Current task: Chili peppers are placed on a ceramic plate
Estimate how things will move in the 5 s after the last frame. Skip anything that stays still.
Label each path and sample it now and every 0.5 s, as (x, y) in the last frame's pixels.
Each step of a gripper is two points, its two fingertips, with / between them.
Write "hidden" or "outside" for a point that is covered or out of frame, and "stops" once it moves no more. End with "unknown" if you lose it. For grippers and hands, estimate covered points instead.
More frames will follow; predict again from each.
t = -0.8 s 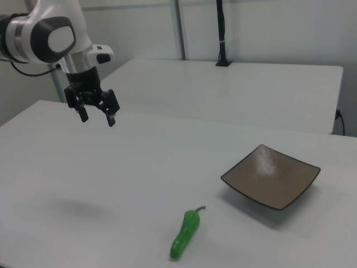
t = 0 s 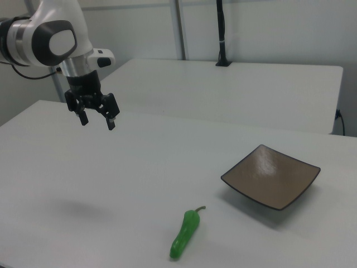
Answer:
green chili pepper: (186, 232) (186, 232) (186, 232) (186, 232) (186, 232) (186, 232) (186, 232) (188, 225) (190, 215) (194, 194) (207, 163)
gripper: (111, 128)/(87, 124) (112, 129)/(87, 125) (124, 133)/(100, 129) (149, 147)/(124, 145) (173, 165)/(147, 163) (187, 194)/(161, 191) (199, 227)/(173, 222) (200, 238)/(185, 235) (197, 235)/(193, 234) (203, 202)/(200, 202) (213, 169)/(209, 168)

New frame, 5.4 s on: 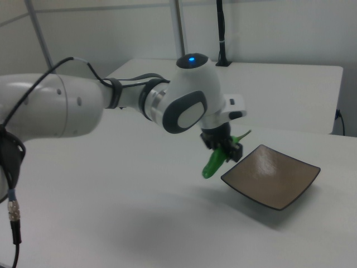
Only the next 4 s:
green chili pepper: (220, 155) (244, 167) (258, 174) stops
gripper: (231, 162)/(228, 160) (261, 158)/(255, 153) (267, 161)/(247, 143) (250, 160)/(230, 142) (211, 166)/(191, 150) (171, 159)/(150, 147) (138, 147)/(116, 139) (117, 134)/(94, 129) (113, 134)/(90, 129)

